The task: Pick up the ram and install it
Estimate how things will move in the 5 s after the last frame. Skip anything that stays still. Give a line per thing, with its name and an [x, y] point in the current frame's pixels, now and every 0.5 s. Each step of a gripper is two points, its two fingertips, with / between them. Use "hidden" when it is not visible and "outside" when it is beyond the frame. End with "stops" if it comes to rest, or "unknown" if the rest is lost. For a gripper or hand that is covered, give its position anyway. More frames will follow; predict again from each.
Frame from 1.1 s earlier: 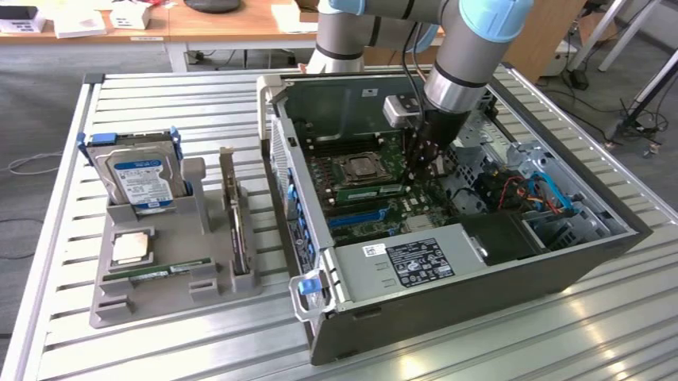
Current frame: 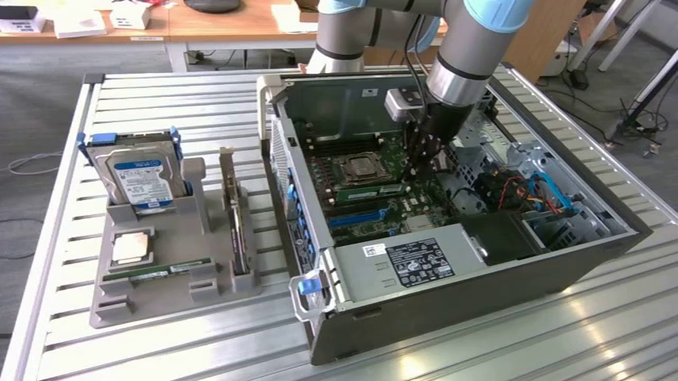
black robot gripper: [406, 182]/[404, 178] [405, 181]/[403, 177] [401, 181]/[399, 177] [392, 182]/[390, 177] [383, 182]/[382, 178] [374, 183]/[373, 179] [366, 183]/[365, 179] [360, 184]/[359, 180] [354, 185]/[353, 181] stops

